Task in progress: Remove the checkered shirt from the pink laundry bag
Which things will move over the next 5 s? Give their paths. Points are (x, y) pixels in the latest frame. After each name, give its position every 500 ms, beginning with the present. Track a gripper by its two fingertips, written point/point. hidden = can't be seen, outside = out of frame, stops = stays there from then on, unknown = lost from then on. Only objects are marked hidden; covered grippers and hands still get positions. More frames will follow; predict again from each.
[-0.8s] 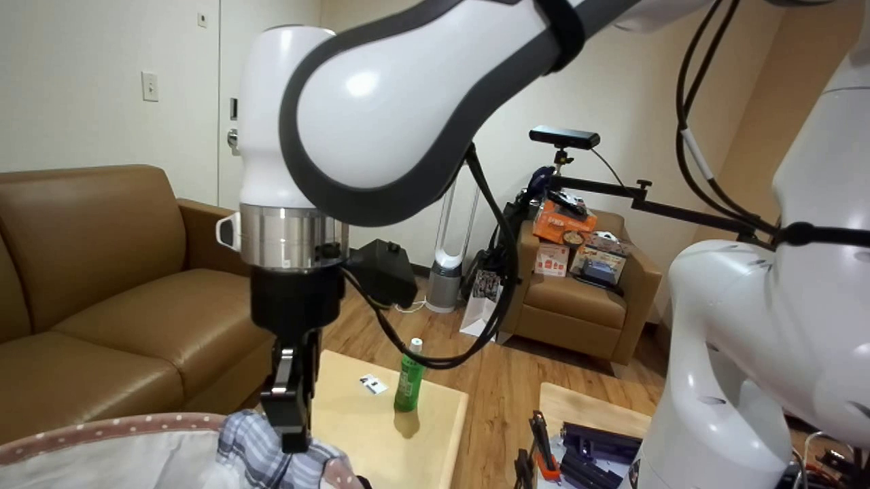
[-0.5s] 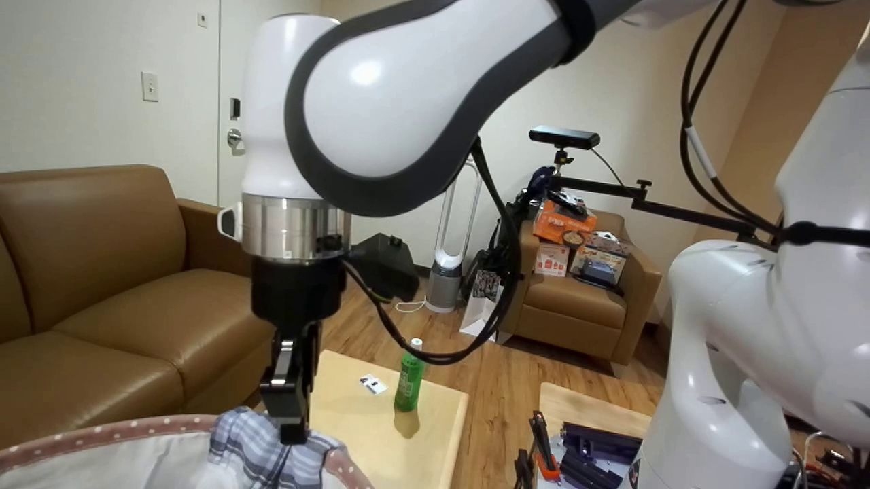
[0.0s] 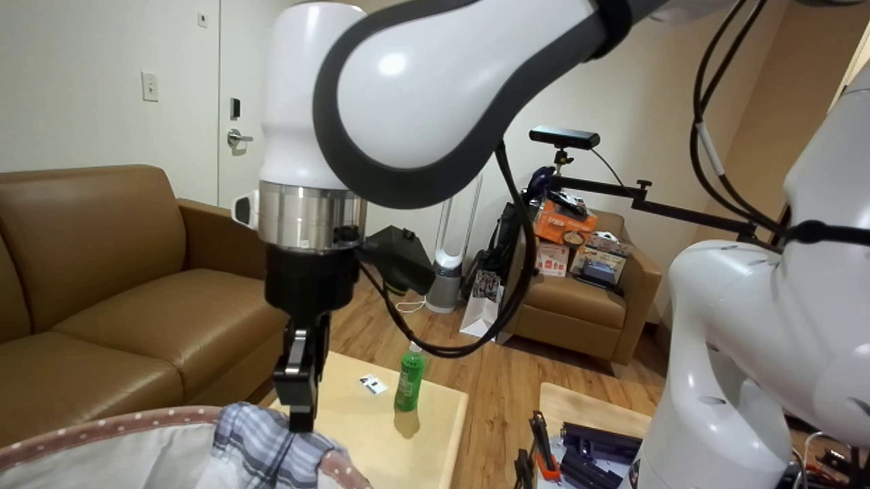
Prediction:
blue and white checkered shirt: (269, 452) (262, 452) (261, 452) (260, 453) (261, 453) (263, 450) (265, 443) (281, 419) (304, 398) (301, 436) (299, 469)
gripper: (306, 419)/(303, 427) (301, 388)/(299, 396) (304, 378)/(294, 407) (294, 376)/(270, 431) (289, 403)/(274, 439) (282, 419)/(279, 426) (280, 414)/(278, 419) (299, 362)/(297, 365) (340, 327)/(338, 329) (322, 381)/(320, 383) (281, 449)/(279, 452)

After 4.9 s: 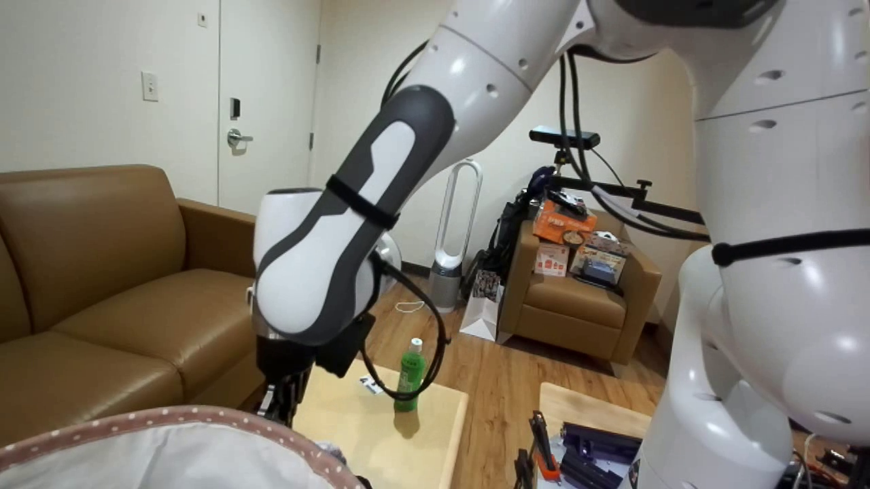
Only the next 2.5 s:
gripper: (284, 439)/(282, 442) outside outside (314, 428)/(300, 458) (315, 350)/(301, 384) (281, 315)/(257, 351)

